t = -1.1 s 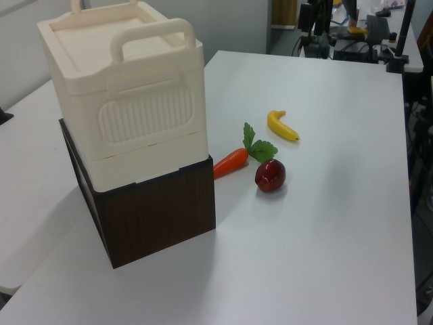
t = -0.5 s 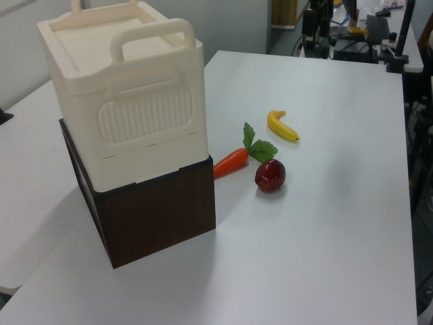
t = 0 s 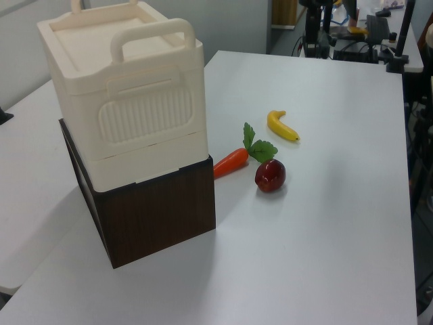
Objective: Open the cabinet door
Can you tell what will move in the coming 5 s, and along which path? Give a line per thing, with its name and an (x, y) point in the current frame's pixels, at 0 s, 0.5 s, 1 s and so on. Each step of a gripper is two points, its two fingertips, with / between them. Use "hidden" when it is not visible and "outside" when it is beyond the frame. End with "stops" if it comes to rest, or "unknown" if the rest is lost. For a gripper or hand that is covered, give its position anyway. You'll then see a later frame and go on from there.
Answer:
cream cabinet door: hidden hidden hidden hidden hidden hidden (179, 79) (183, 77) (187, 75) stops
gripper: (315, 41)/(313, 57) (285, 41)/(297, 48) (243, 56)/(259, 66) (203, 76)/(217, 93) (196, 88)/(205, 98) (199, 93)/(201, 96) (202, 93)/(204, 95) (214, 90)/(217, 92) (236, 72)/(249, 80) (242, 41)/(257, 51) (227, 32)/(246, 44)

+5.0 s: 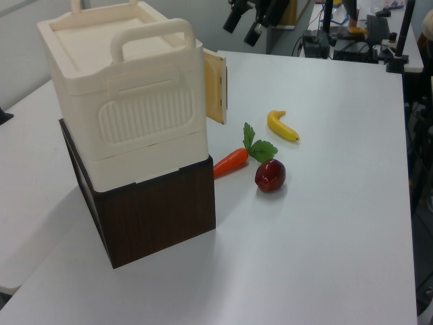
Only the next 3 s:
cream cabinet door: (189, 74) (191, 74) (196, 70) (205, 61) (202, 51) (195, 47) (191, 45)
gripper: (227, 32)/(246, 44) (215, 50)/(233, 64) (214, 59)/(228, 72) (225, 45)/(233, 57) (242, 37)/(247, 48) (265, 45)/(268, 56) (288, 48)/(285, 60)

